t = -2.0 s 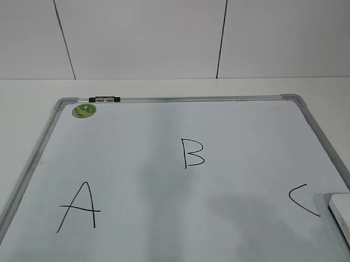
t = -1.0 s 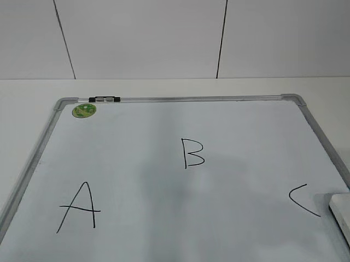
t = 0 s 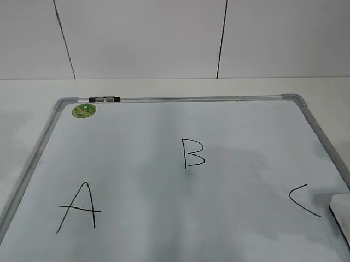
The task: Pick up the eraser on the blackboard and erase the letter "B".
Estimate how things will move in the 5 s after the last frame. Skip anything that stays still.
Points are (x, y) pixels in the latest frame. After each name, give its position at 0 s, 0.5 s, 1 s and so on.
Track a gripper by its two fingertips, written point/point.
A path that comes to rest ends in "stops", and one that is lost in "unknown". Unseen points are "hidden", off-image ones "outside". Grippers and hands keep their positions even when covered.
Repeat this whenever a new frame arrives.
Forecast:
left gripper: outside outside (19, 150)/(4, 149) (34, 157)/(18, 158) (36, 158)/(23, 159) (35, 159)/(26, 160) (35, 160)/(29, 161) stops

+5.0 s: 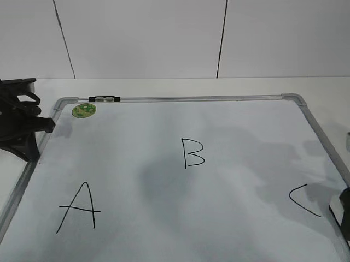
white board eraser: (349, 225) (349, 225) (349, 225) (349, 226) (349, 211) (302, 177) (254, 142) (234, 134) (229, 141) (212, 147) (194, 154)
right gripper: (347, 239)/(349, 235) (346, 241)/(349, 237) (346, 241)/(349, 237) (347, 242)/(349, 238) (348, 228)/(349, 223) (294, 187)/(309, 181) (239, 146)/(268, 140) (217, 136)/(249, 128) (213, 145)/(244, 136) (195, 151)/(227, 140) (178, 157)/(209, 145)

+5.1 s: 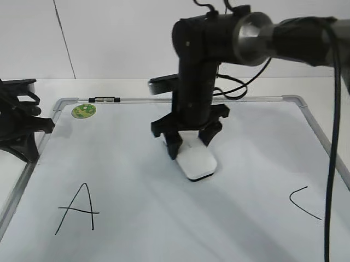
white board eraser: (190, 155) (219, 142) (169, 166) (186, 151) (229, 123) (271, 114) (318, 141) (321, 145) (324, 148) (325, 151) (325, 152)
right gripper: (173, 159)/(205, 146) (201, 145)/(233, 135) (150, 172)/(183, 153) (169, 155)/(200, 141) (212, 126)/(244, 118) (252, 115)/(289, 108) (296, 139)/(338, 137) (301, 144)/(341, 142) (305, 150)/(345, 146) (305, 153)/(345, 150) (305, 154)/(345, 150)

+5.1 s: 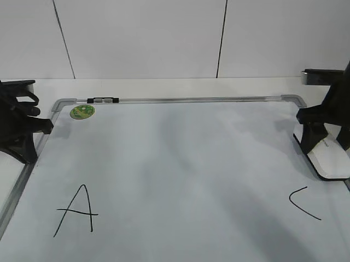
left gripper: (33, 163)/(26, 163) (33, 163)/(26, 163) (33, 163)/(26, 164) (34, 160)/(24, 161) (35, 151)/(16, 152) (21, 130)/(2, 130) outside outside outside outside outside
right gripper: (305, 154)/(345, 150) (304, 152)/(341, 152) (303, 118)/(340, 121) (311, 81)/(343, 84) (328, 44)/(349, 48) outside outside outside outside outside outside

